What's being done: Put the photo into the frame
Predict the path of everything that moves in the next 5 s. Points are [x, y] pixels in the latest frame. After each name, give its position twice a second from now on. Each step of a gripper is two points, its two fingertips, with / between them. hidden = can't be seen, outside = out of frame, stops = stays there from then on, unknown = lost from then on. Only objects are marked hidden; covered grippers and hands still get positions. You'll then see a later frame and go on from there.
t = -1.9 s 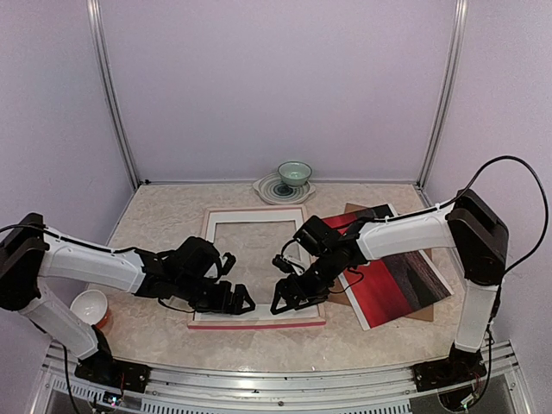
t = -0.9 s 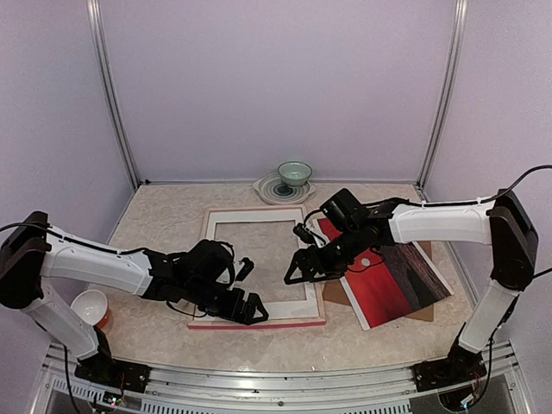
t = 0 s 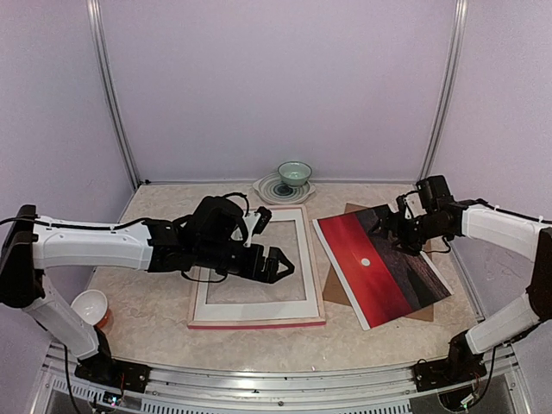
robot's left gripper: [264, 266]/[293, 270] [297, 258]/[326, 261] [337, 246]/[364, 248] [343, 258]/[369, 260] [354, 261]/[378, 264] [356, 273]/[380, 276] stops
robot's right gripper: [370, 233]/[392, 246] [410, 240]/[433, 259] [421, 264]/[444, 286] [423, 284]/[444, 308] [423, 280]/[440, 307] [424, 275]/[438, 303] [425, 272]/[436, 301] [427, 271]/[438, 299] [427, 265]/[438, 293] [425, 255]/[433, 279] [420, 265]/[426, 283]

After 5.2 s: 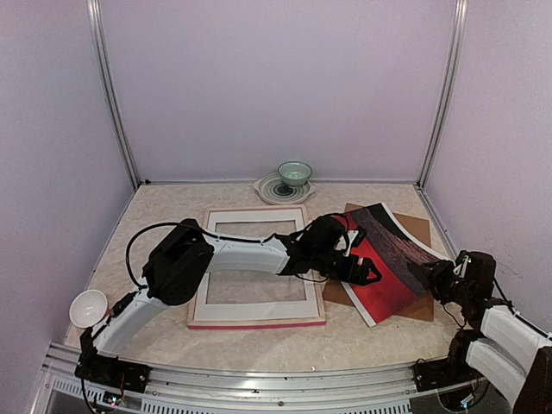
red sunset photo: [380, 259] [381, 257] [387, 245] [390, 231] [381, 226] [364, 224] [343, 225] [315, 230] [291, 237] [275, 247] [266, 253]
robot's left gripper: [357, 276]/[379, 279] [349, 273]/[372, 274] [349, 241]/[373, 241] [305, 241]/[332, 240] [246, 241]/[272, 239] [219, 240]/[245, 235] [211, 236]/[237, 230] [202, 236]/[228, 229] [200, 239]/[226, 232] [198, 242]/[224, 236] [192, 245]/[218, 236]
robot's right gripper: [423, 265]/[427, 275] [424, 269]/[424, 269] [430, 240]/[430, 240] [430, 222]/[430, 222] [412, 207]/[412, 207] [385, 198]/[385, 198] [344, 203]/[344, 203] [302, 220]/[302, 220] [277, 226]/[277, 226] [267, 257]/[267, 256] [257, 286]/[258, 283]

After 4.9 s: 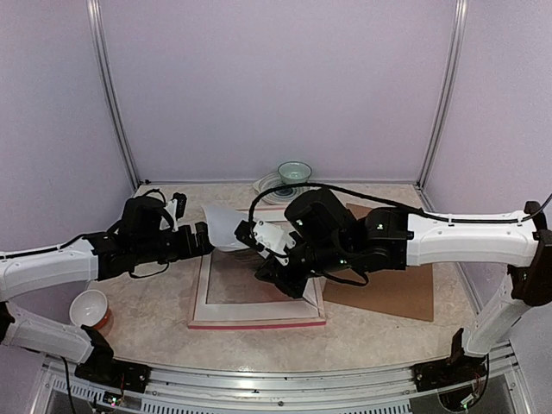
red sunset photo: [267, 251] [260, 258] [252, 269] [249, 281] stops
robot's left gripper: [195, 244]/[221, 236] [184, 261]/[207, 249] [164, 265]/[181, 244] [165, 276]/[186, 255] [165, 283]/[188, 263] [170, 287]/[193, 269] [179, 280]/[197, 265] [184, 280]/[197, 267] [185, 282]/[195, 270] [188, 283]/[194, 271] [191, 285]/[193, 279]
robot's right gripper: [257, 276]/[258, 274] [256, 290]/[257, 286] [252, 305]/[254, 300] [246, 326]/[252, 298] [276, 263]/[290, 250] [286, 277]/[305, 273] [296, 285]/[315, 279] stops

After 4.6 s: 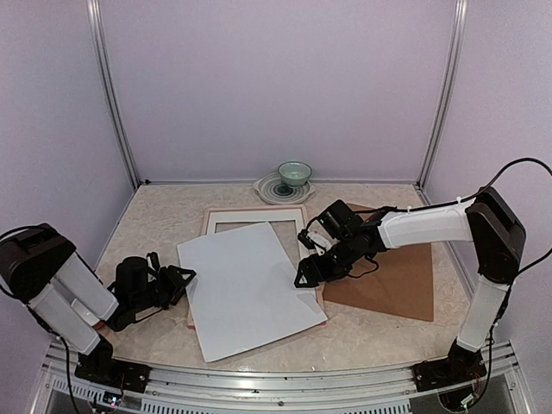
red sunset photo: [248, 285] [247, 285] [247, 285] [247, 284] [249, 281] [250, 277] [254, 269] [256, 266] [258, 262] stops
robot's left gripper: [188, 283]/[194, 272] [191, 285]/[193, 280] [187, 277]/[188, 275] [190, 270]/[190, 269] [195, 263]/[195, 263] [197, 259]/[197, 259] [204, 248]/[204, 248] [209, 243]/[210, 243] [215, 241]/[215, 241] stops
robot's right gripper: [297, 284]/[316, 279] [297, 285]/[316, 279] [297, 285]/[316, 279] [297, 285]/[316, 279] [297, 284]/[316, 279] [309, 266]/[329, 262] [316, 259]/[337, 256] stops

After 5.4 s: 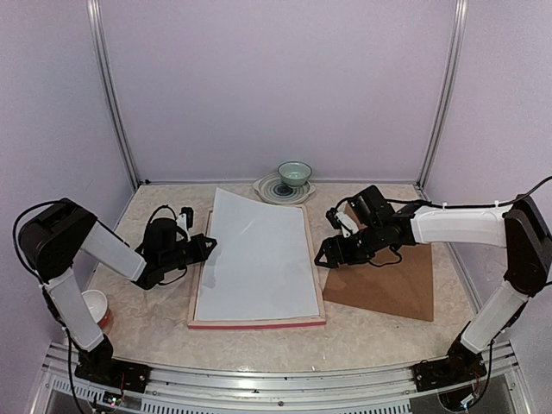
robot's left gripper: [215, 242]/[215, 242] [214, 243]/[216, 243] [209, 245]/[221, 241] [195, 232]/[214, 226] [198, 234]/[220, 228] [231, 253]/[250, 249] [243, 268]/[263, 265] [241, 269]/[260, 265] [244, 259]/[263, 255] [254, 263]/[272, 261] [222, 253]/[240, 249]
robot's right gripper: [316, 262]/[337, 259] [317, 263]/[338, 261] [317, 264]/[338, 262] [317, 264]/[338, 262] [317, 264]/[338, 262] [317, 264]/[338, 262] [318, 263]/[339, 262] [318, 263]/[339, 261] [318, 263]/[339, 261] [308, 277]/[325, 273] [294, 312]/[309, 302]

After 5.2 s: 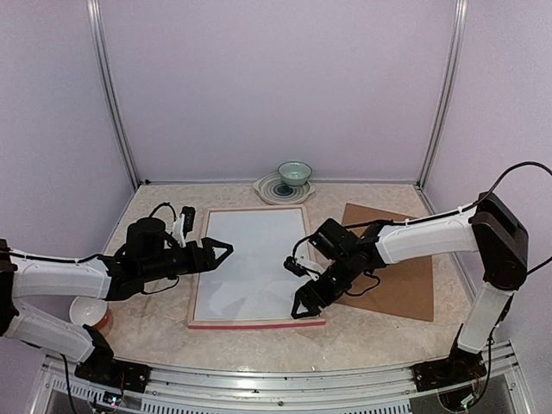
robot's left gripper: [213, 253]/[232, 248] [208, 255]/[228, 250] [195, 256]/[218, 251] [219, 239]/[245, 236] [271, 228]/[297, 228] [304, 235]/[331, 237] [324, 249]/[351, 252] [325, 258]/[353, 262] [329, 260]/[357, 266] [332, 261]/[360, 267] [333, 262]/[361, 268]
robot's right gripper: [293, 317]/[309, 306] [293, 320]/[309, 307] [295, 285]/[314, 273] [345, 249]/[370, 252] [383, 246]/[407, 260] [406, 243]/[428, 261] [415, 249]/[437, 268] [421, 257]/[443, 276] [419, 263]/[441, 282] [415, 262]/[437, 281] [413, 257]/[432, 277]

